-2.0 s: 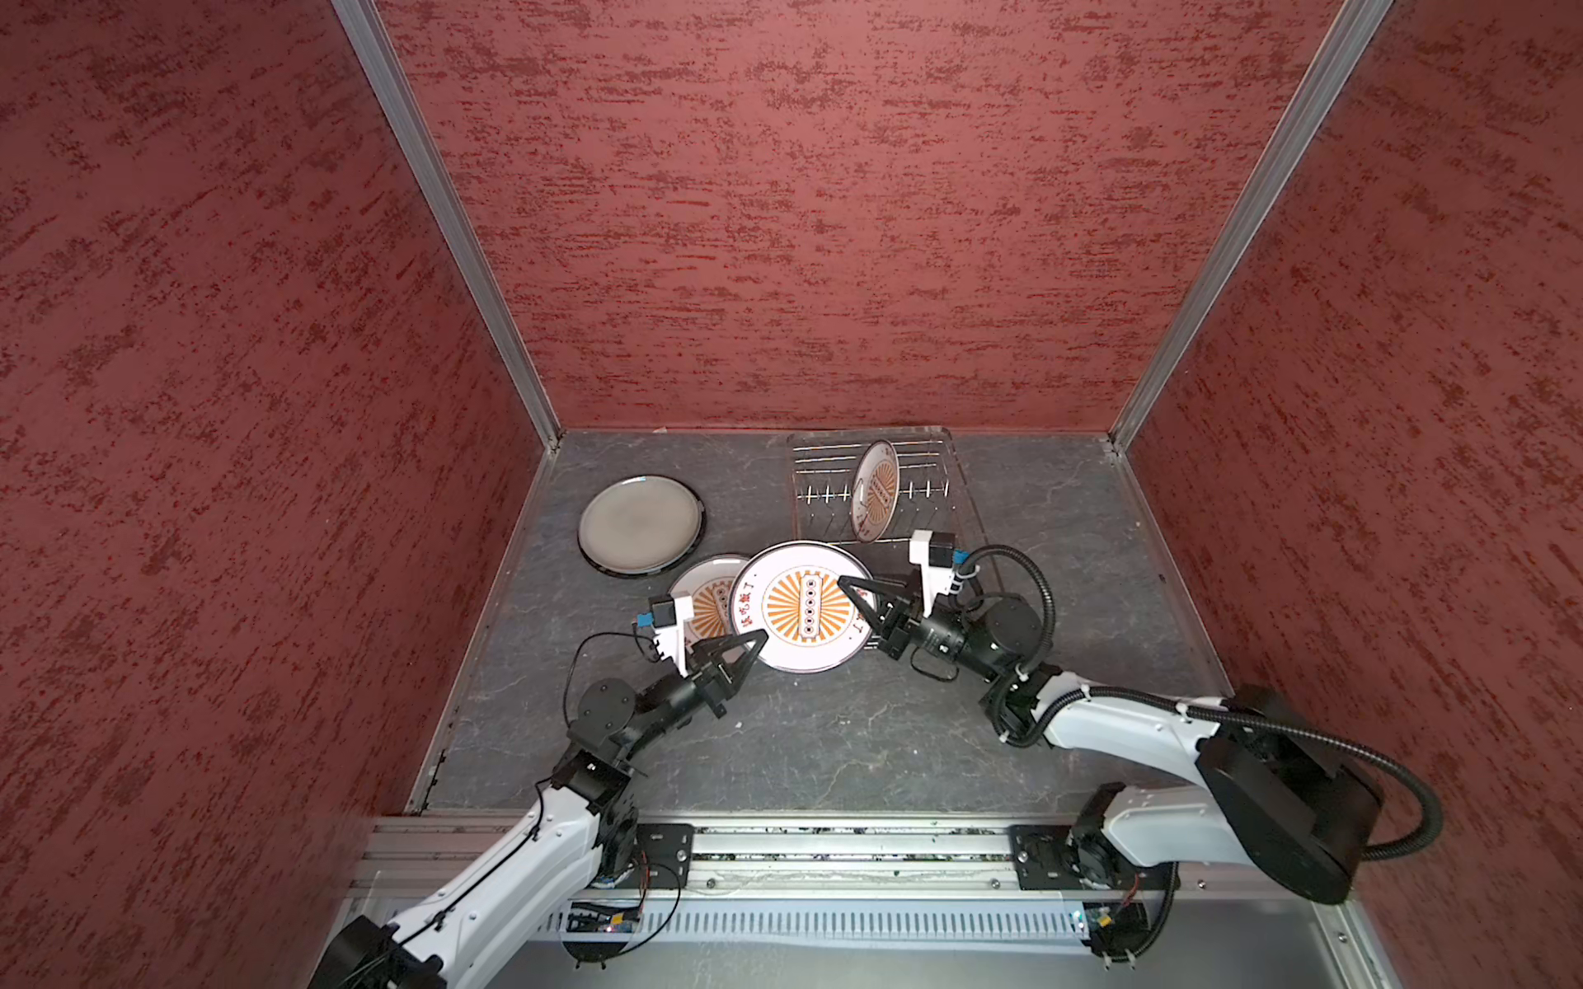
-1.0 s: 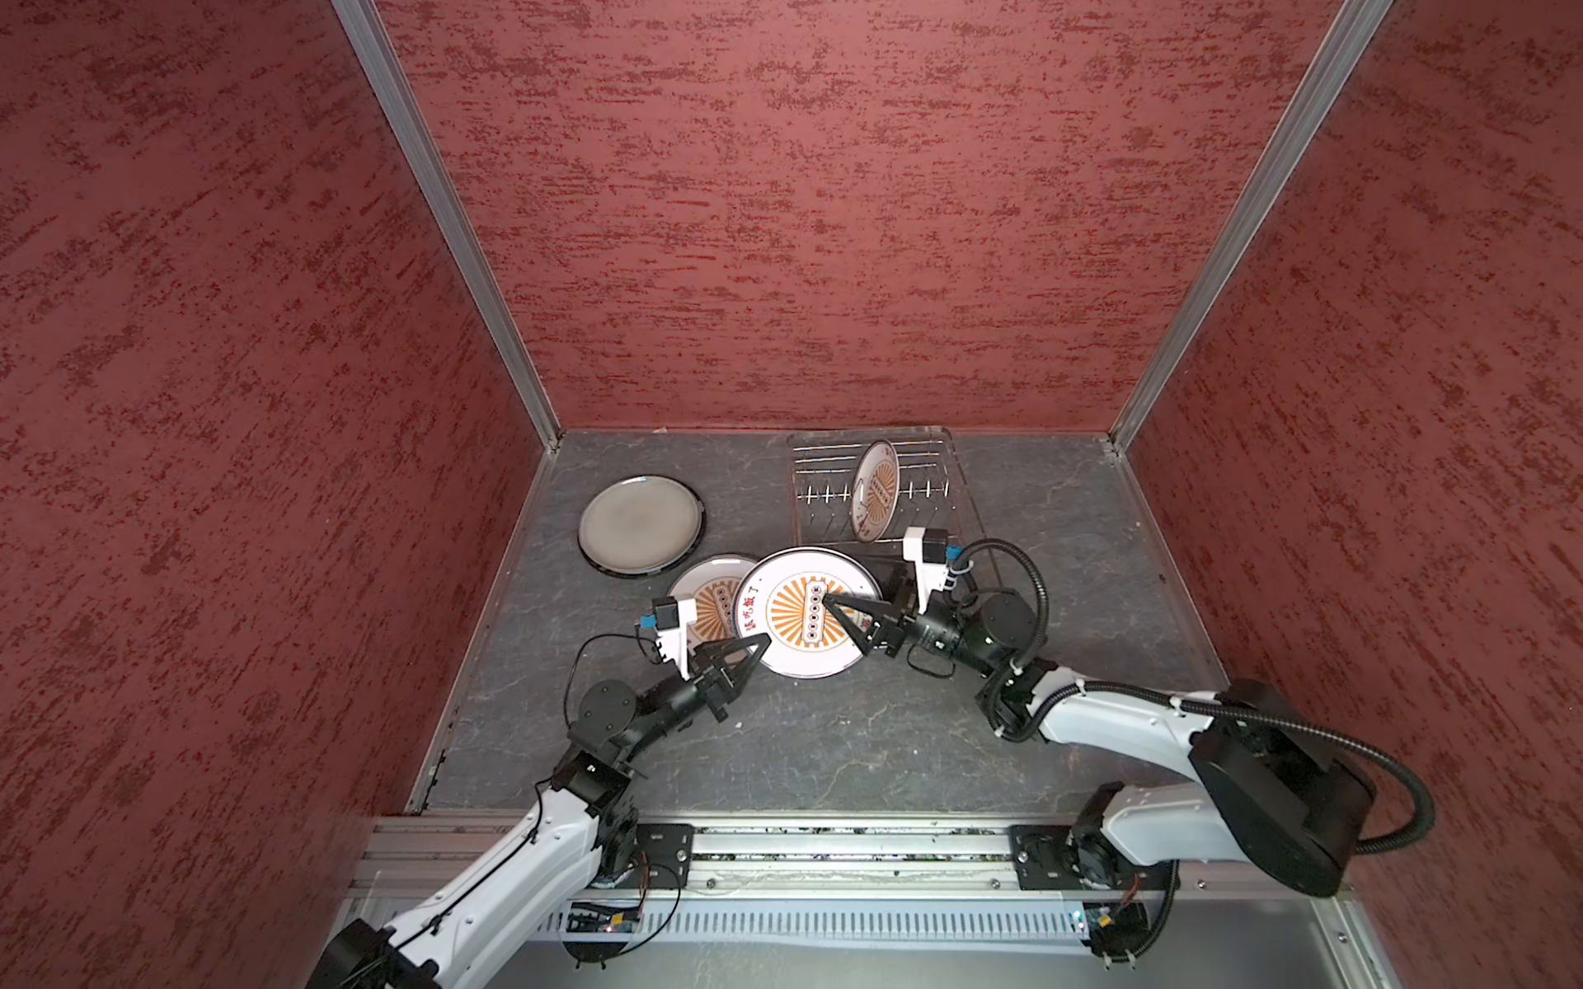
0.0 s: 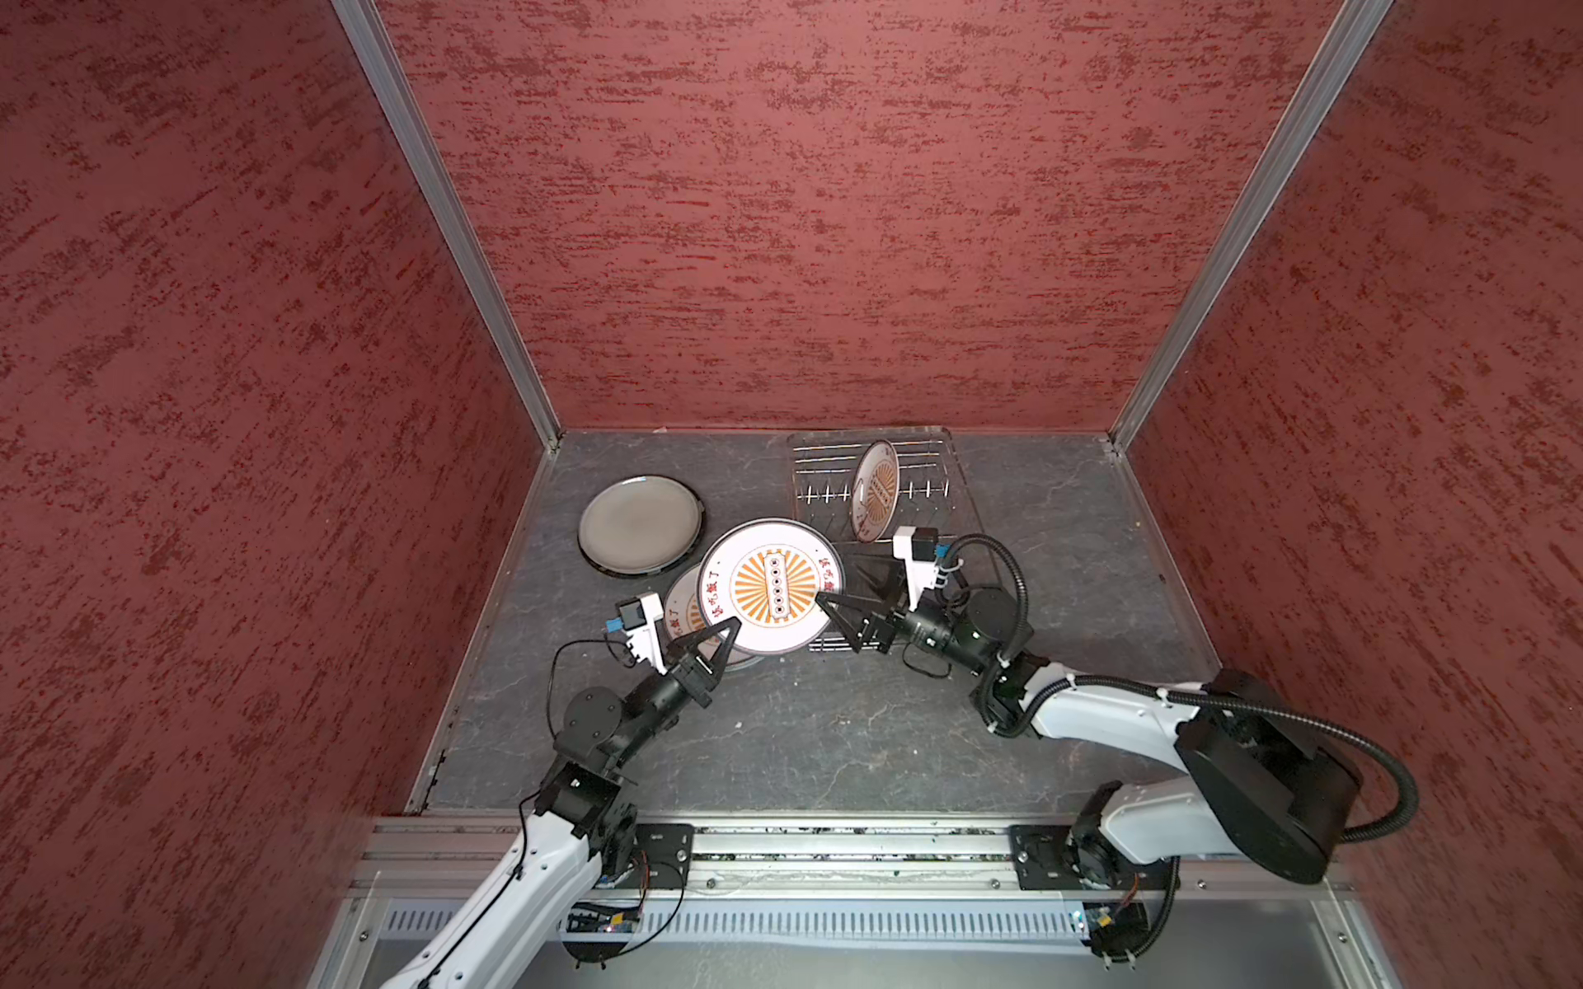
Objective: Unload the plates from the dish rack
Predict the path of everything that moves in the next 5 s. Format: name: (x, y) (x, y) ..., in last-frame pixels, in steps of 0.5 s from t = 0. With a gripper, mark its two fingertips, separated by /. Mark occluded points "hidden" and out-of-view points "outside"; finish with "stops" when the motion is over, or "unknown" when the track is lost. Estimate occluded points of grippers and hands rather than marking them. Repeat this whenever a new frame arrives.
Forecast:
white plate with orange sunburst: (772, 586) (731, 584) (725, 602) stops
robot's left gripper: (737, 620)/(738, 621) (708, 625)/(710, 624) (704, 642)/(706, 640) (701, 646)/(703, 644) (701, 646)/(702, 643) (699, 647)/(704, 638) (693, 649)/(704, 628) (686, 651)/(698, 629) (692, 652)/(705, 632) (699, 652)/(712, 636) (687, 650)/(709, 621)
robot's right gripper: (817, 596)/(842, 560) (773, 606)/(805, 562) (750, 615)/(791, 571) stops

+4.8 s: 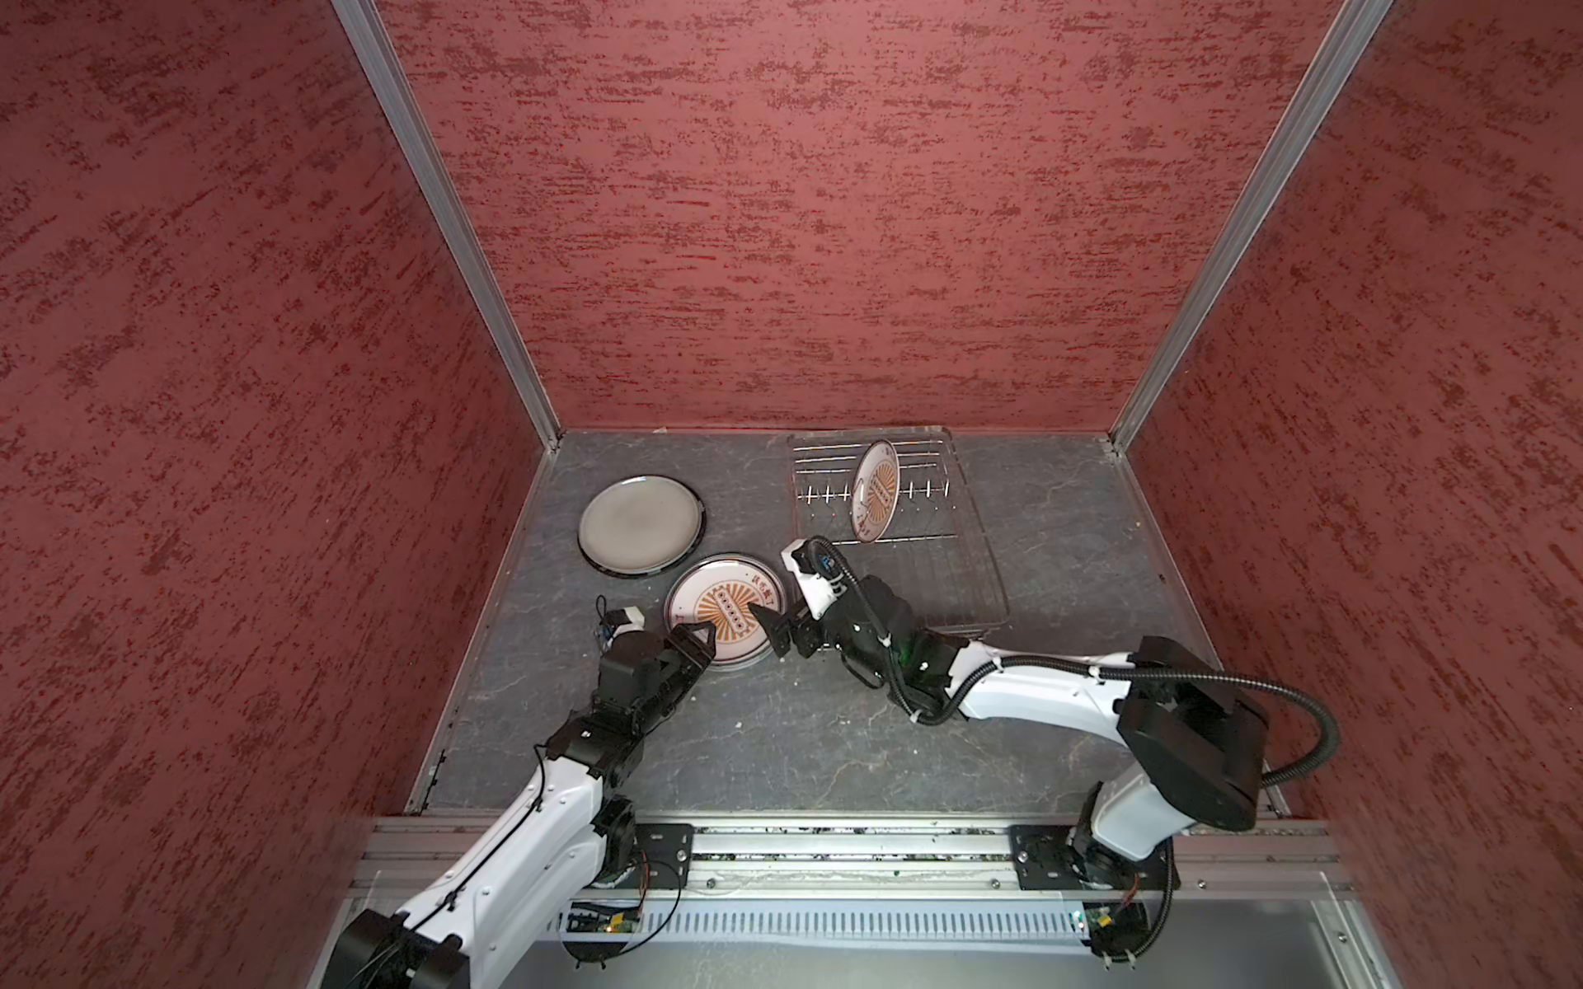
robot's left gripper: (691, 654)/(713, 626) (683, 649)/(712, 615) (711, 631)/(745, 625) (737, 628)/(770, 637) (758, 630)/(793, 644) stops
robot's right gripper: (750, 607)/(798, 565) (751, 608)/(799, 566) (783, 606)/(833, 567) (839, 535)/(896, 520) (874, 457)/(924, 465) (886, 471)/(913, 477) (890, 467)/(904, 470) (895, 472)/(901, 473) (900, 465)/(904, 466) (922, 462)/(926, 463) (954, 487)/(958, 488)

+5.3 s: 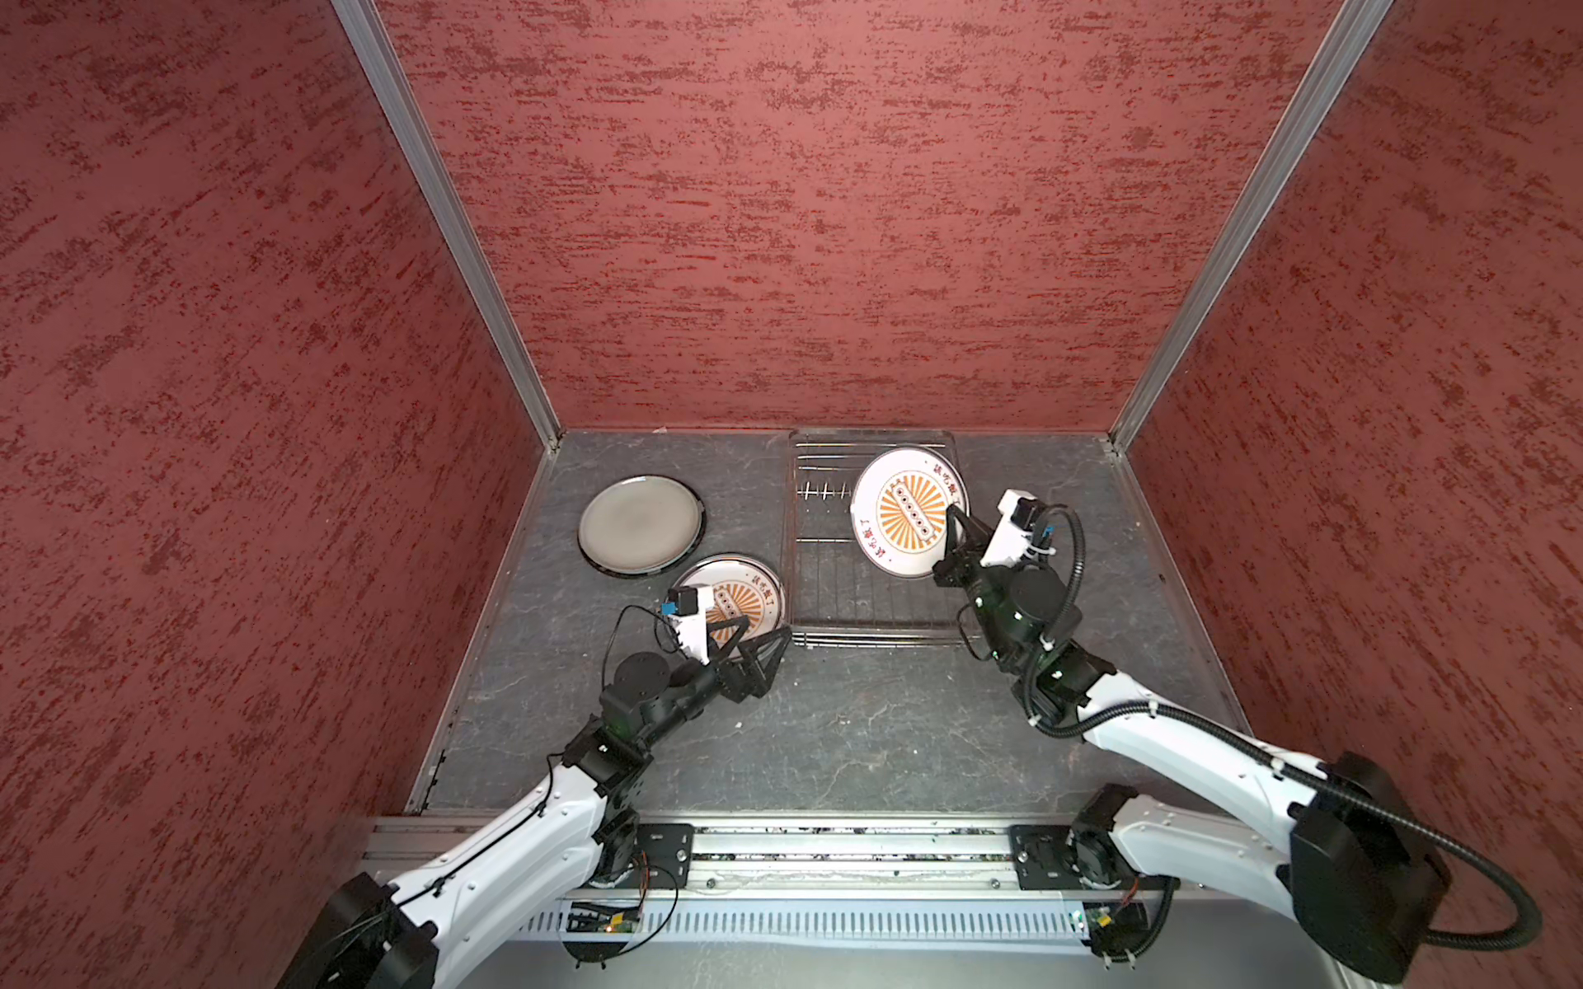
white plate with orange sunburst: (908, 512) (859, 560) (829, 586) (816, 601) (814, 599) (816, 604) (790, 596) (763, 593) (736, 592) (710, 591) (714, 597)
robot's left gripper: (750, 619)/(789, 632) (761, 620)/(795, 639) (765, 622)/(793, 638) (779, 630)/(785, 633) (780, 630)/(783, 632) (779, 635)/(780, 636) (757, 628)/(759, 629) (728, 626)/(729, 626) (702, 630)/(704, 629) (695, 635)/(697, 634) (697, 644)/(699, 642)
robot's right gripper: (947, 509)/(951, 509) (901, 546)/(903, 545) (861, 572)/(863, 570) (854, 578)/(855, 576) (851, 571)/(853, 569) (825, 600)/(854, 559) (822, 600)/(852, 559) (811, 599)/(842, 559) (783, 610)/(816, 568) (780, 612)/(815, 570) (770, 607)/(807, 565)

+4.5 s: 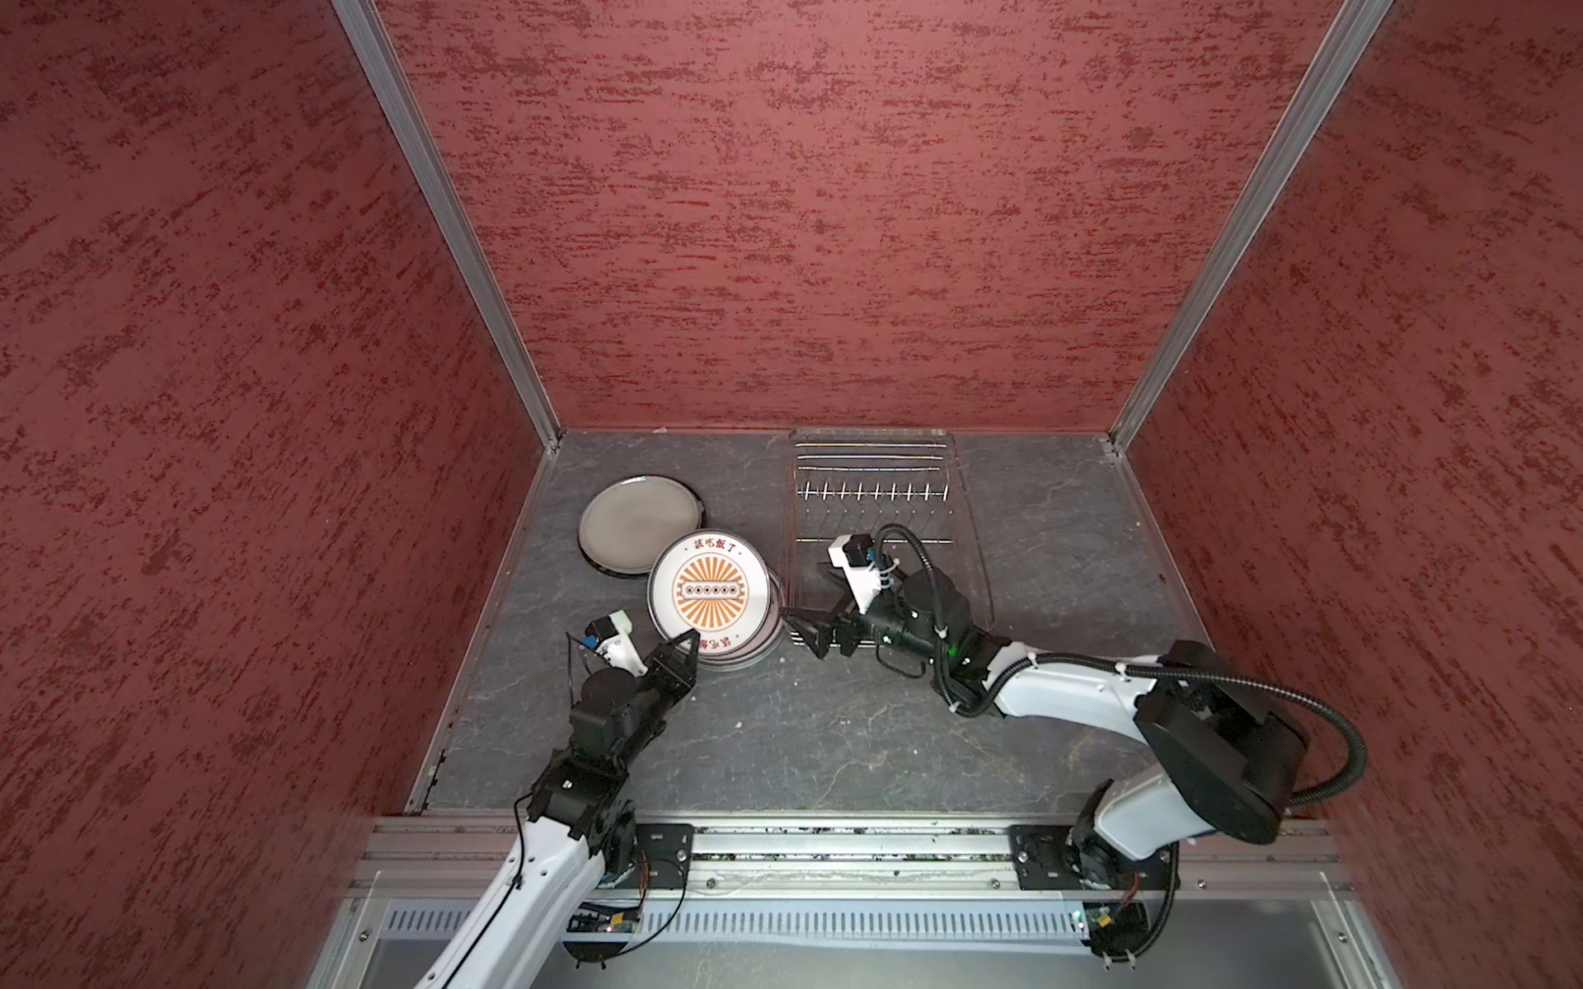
robot's left gripper: (695, 635)/(697, 634) (697, 644)/(699, 642) (704, 642)/(706, 640) (703, 646)/(709, 637) (696, 649)/(708, 631) (688, 648)/(704, 625) (699, 651)/(717, 629) (693, 653)/(718, 624) (685, 653)/(715, 618) (674, 635)/(710, 604) (595, 577)/(638, 537)
robot's right gripper: (780, 612)/(815, 570) (770, 607)/(807, 565) (765, 610)/(804, 569) (767, 607)/(809, 567) (767, 606)/(810, 566) (768, 607)/(810, 567) (769, 605)/(812, 566) (770, 605)/(813, 565) (770, 604)/(813, 565) (809, 576)/(859, 542) (1001, 479)/(1056, 497)

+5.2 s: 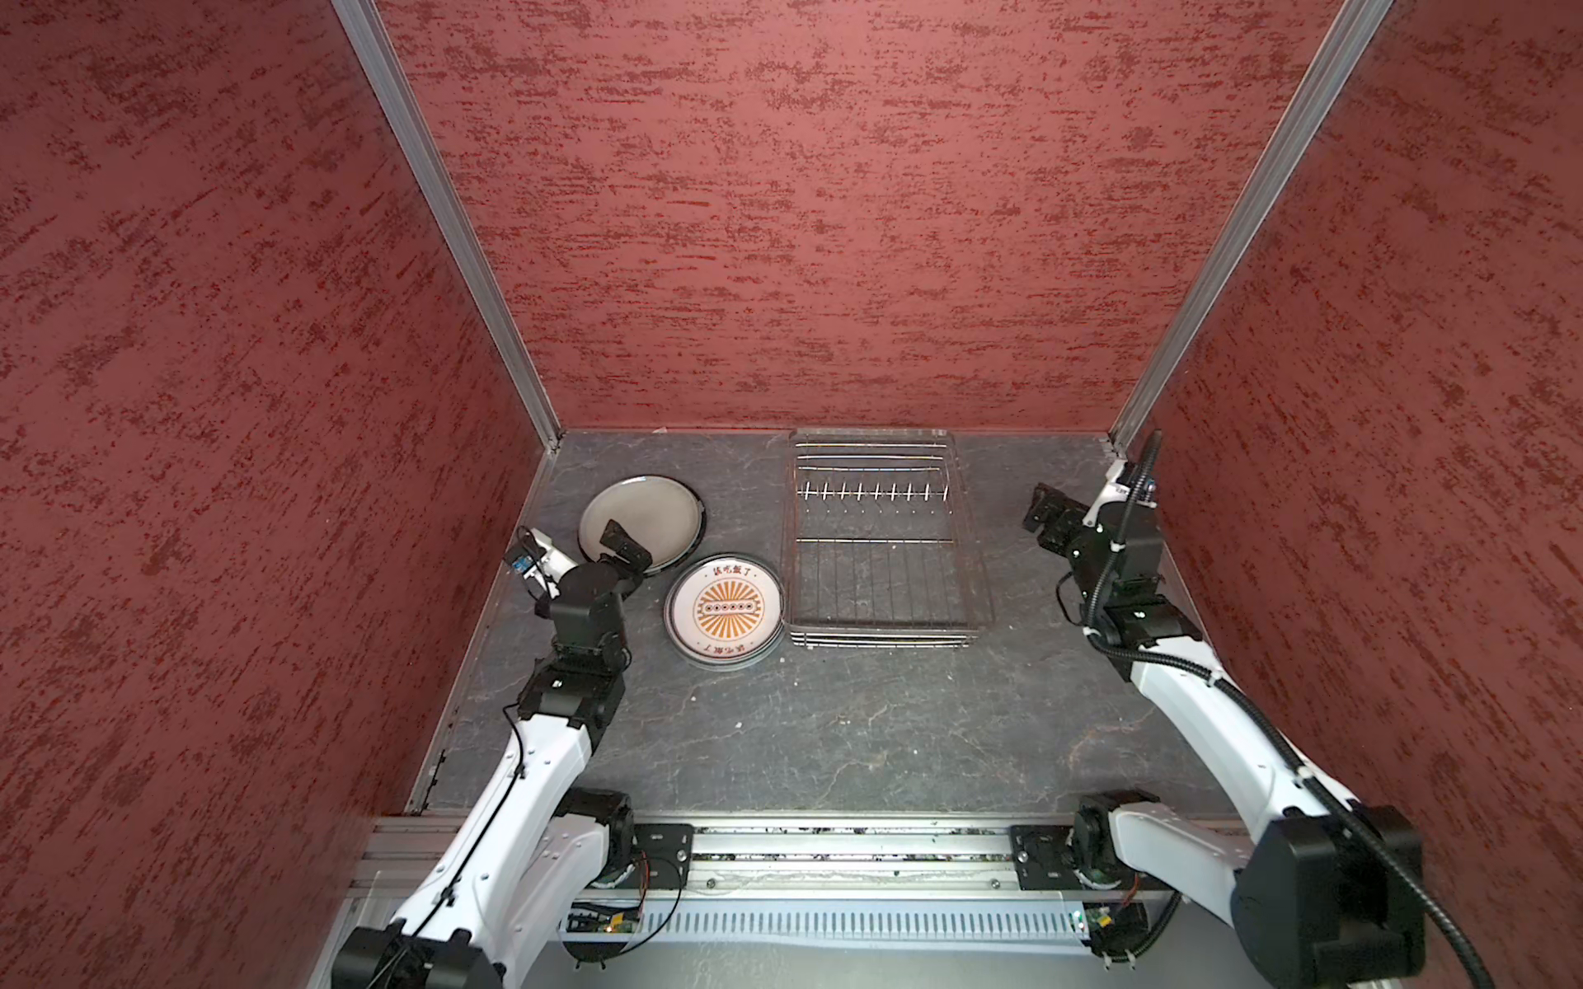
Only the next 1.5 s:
robot's left gripper: (566, 569)/(613, 524) (547, 614)/(601, 573) (576, 572)/(634, 549) (598, 557)/(656, 544)
robot's right gripper: (1039, 487)/(1093, 511) (1064, 564)/(1117, 588) (1059, 544)/(1115, 564) (1047, 551)/(1107, 567)

